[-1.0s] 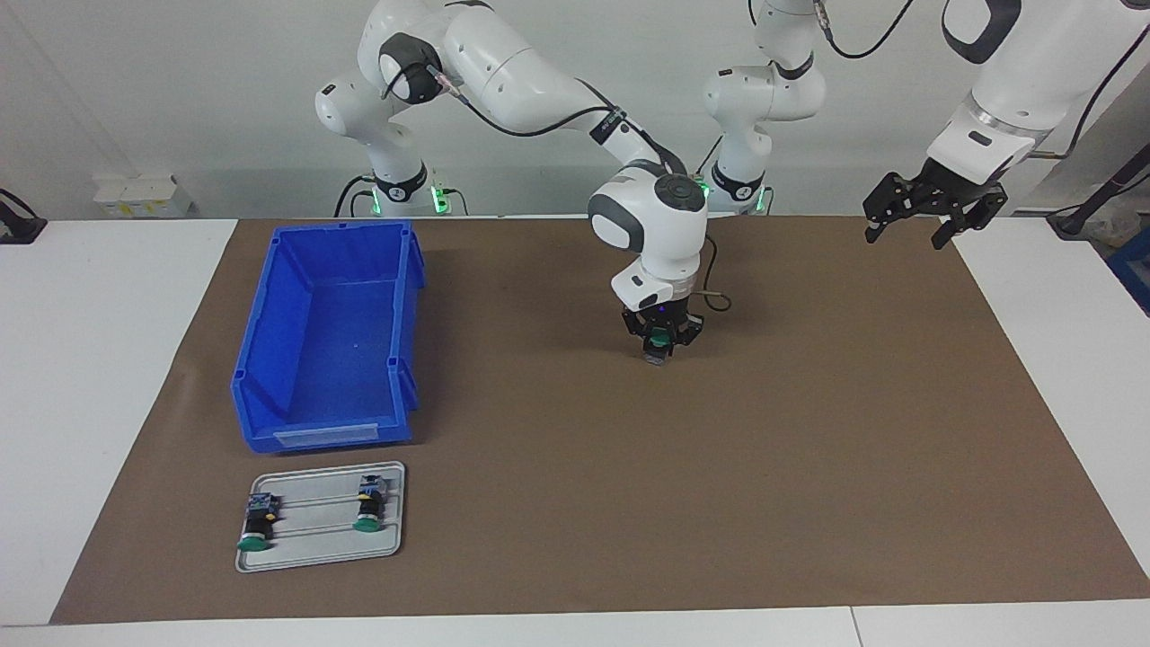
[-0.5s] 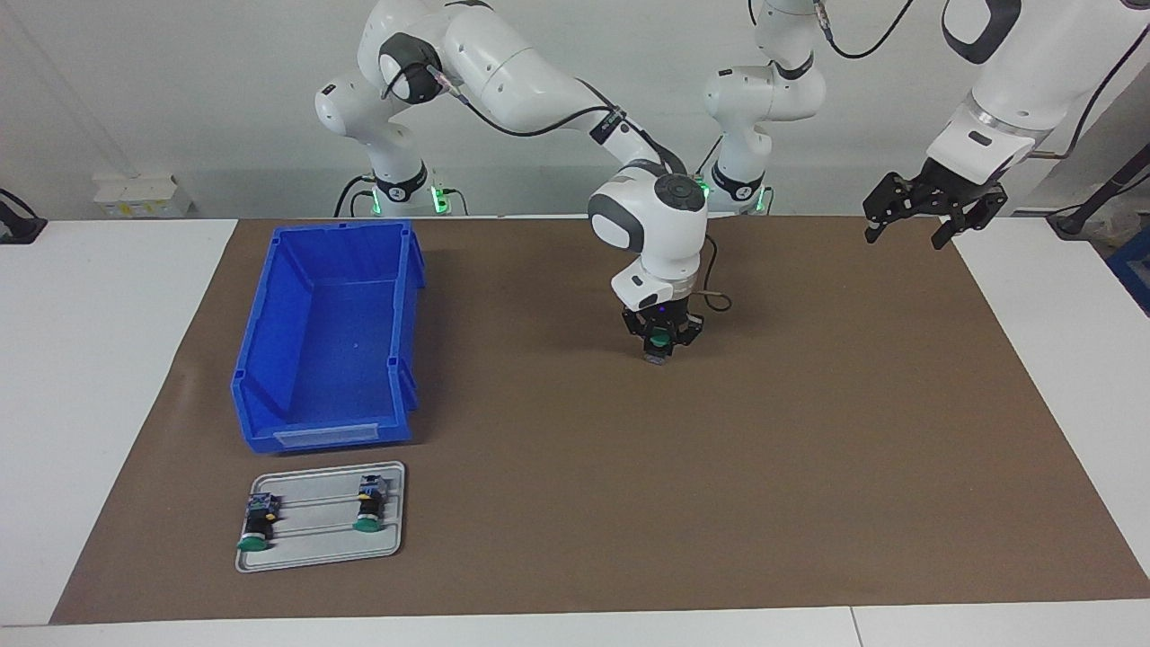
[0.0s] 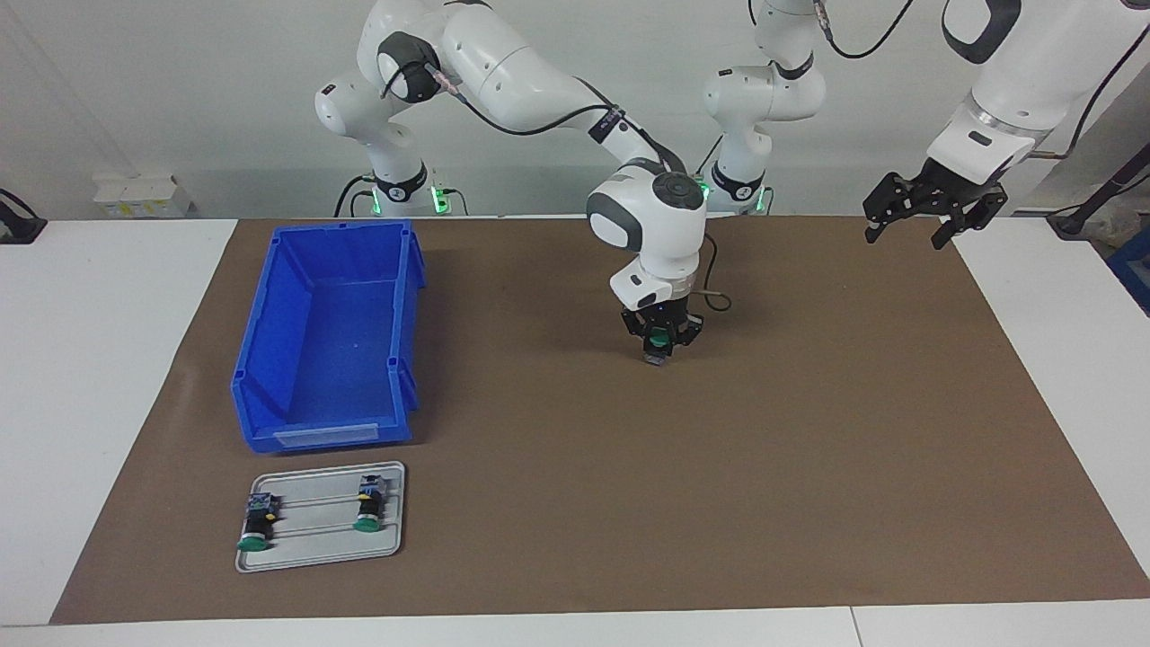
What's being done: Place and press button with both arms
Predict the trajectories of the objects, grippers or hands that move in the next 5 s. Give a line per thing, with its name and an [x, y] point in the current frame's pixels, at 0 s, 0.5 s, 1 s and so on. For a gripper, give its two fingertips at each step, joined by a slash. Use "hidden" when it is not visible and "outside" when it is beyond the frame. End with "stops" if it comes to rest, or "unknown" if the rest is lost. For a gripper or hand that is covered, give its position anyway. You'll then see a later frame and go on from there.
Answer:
green push button: [658, 347] [636, 352] [610, 358] [493, 357] [375, 356] [334, 364] [340, 377] stops
robot's right gripper: [646, 349]/[667, 354] [637, 358]/[658, 363] [558, 346]/[583, 352] [392, 343]/[419, 349] [302, 343]/[326, 348] [327, 363]/[348, 368] [331, 380]/[351, 385] [328, 379]/[354, 386] [310, 374]/[352, 385] [274, 334]/[321, 346] [253, 267]/[307, 279]

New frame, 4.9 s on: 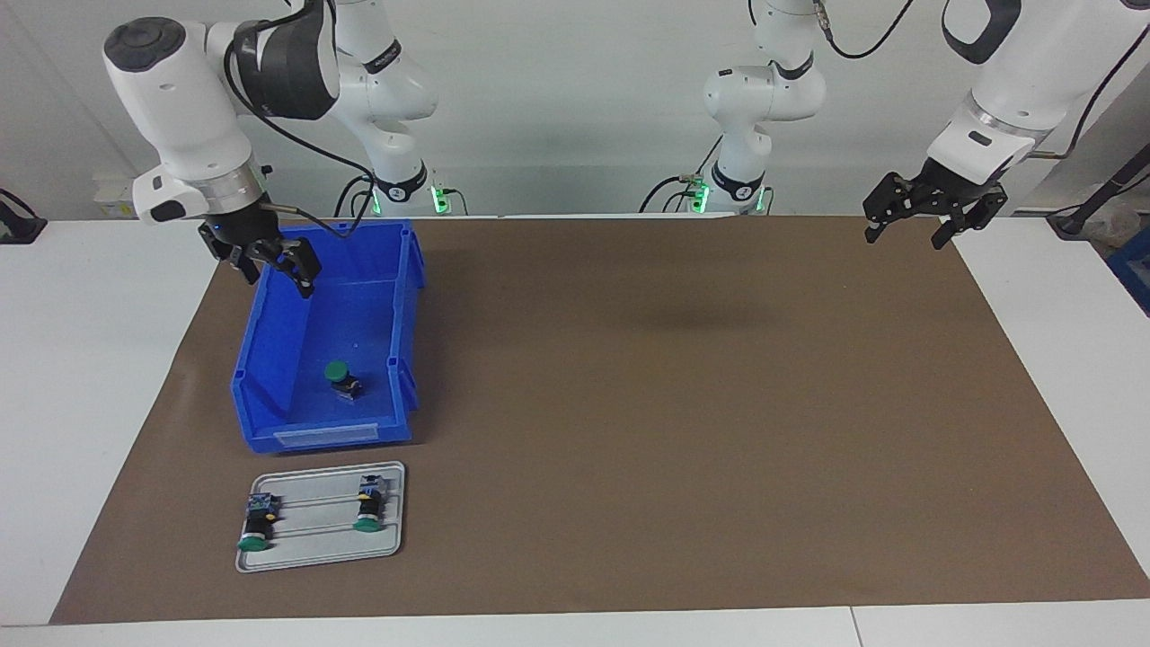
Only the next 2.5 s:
robot's right gripper: [256, 282]/[306, 295] [231, 218]/[295, 222] [200, 197]/[268, 194] [218, 242]/[284, 238] [235, 274]/[298, 272] [237, 276]/[300, 275]

